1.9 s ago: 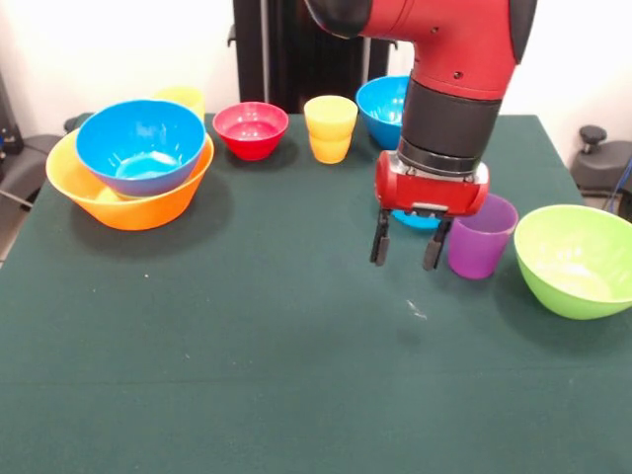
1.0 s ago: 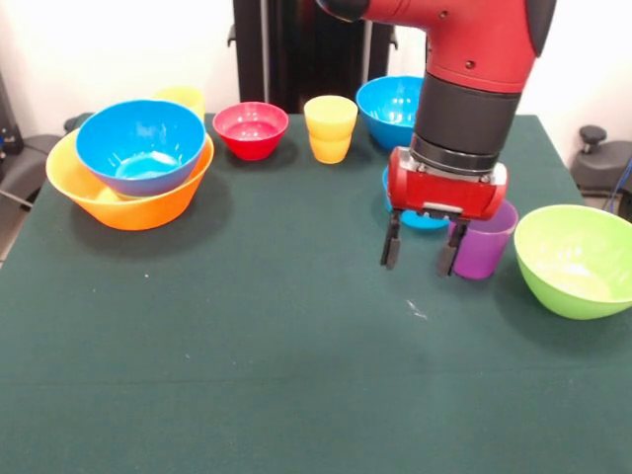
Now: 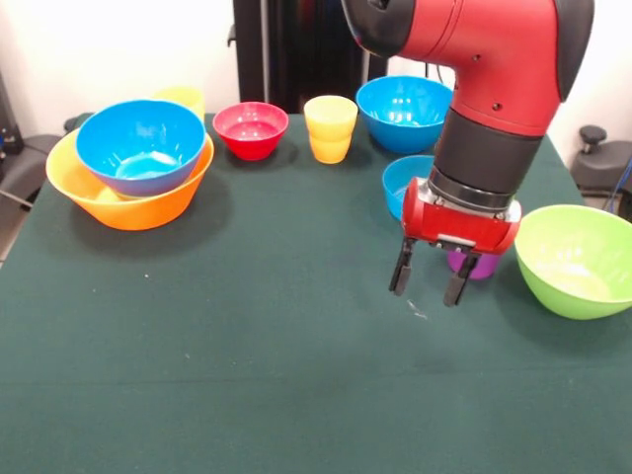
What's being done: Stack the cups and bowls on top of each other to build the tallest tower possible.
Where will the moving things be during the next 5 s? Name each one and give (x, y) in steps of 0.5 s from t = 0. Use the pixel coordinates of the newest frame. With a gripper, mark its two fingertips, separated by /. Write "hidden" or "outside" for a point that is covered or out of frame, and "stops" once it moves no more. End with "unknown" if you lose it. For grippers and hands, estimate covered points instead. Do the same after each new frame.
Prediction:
robot gripper: (396, 292)/(449, 304) (390, 290)/(442, 302) (397, 294)/(448, 305) (424, 293)/(479, 303) (477, 280)/(537, 285) (513, 271)/(575, 273) (527, 271)/(587, 272) (556, 266)/(611, 266) (580, 259)/(630, 258) (572, 258)/(624, 257) (553, 260)/(606, 261)

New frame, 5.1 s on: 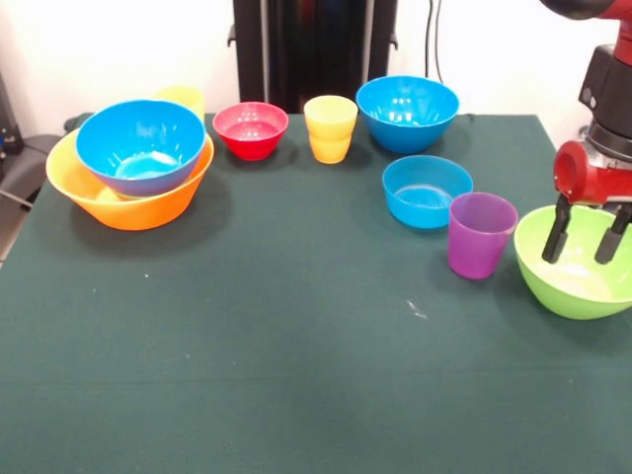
robot gripper: (549, 261)/(601, 262) (522, 270)/(574, 273) (493, 272)/(540, 276) (470, 276)/(513, 280) (463, 274)/(505, 281) (450, 256)/(499, 263) (443, 241)/(497, 249) (458, 236)/(516, 243) (493, 235)/(548, 240) (515, 245)/(569, 249) (521, 258)/(574, 261)

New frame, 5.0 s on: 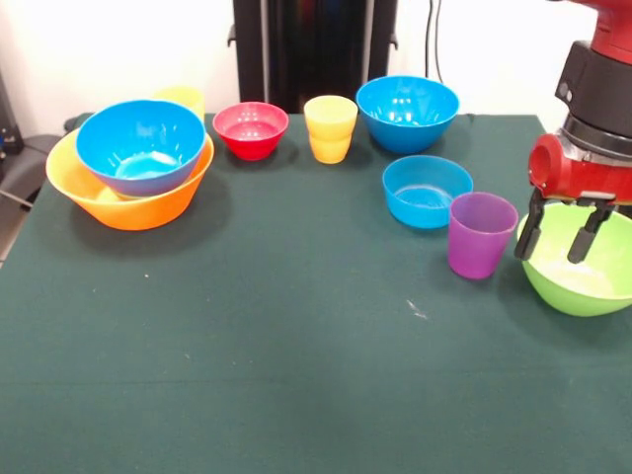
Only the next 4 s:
robot gripper: (521, 258)/(574, 261) (522, 269)/(573, 273) (513, 279)/(562, 283) (507, 282)/(554, 286) (508, 279)/(555, 284) (515, 274)/(566, 278) (525, 266)/(578, 271) (529, 262)/(582, 268) (529, 262)/(582, 268)

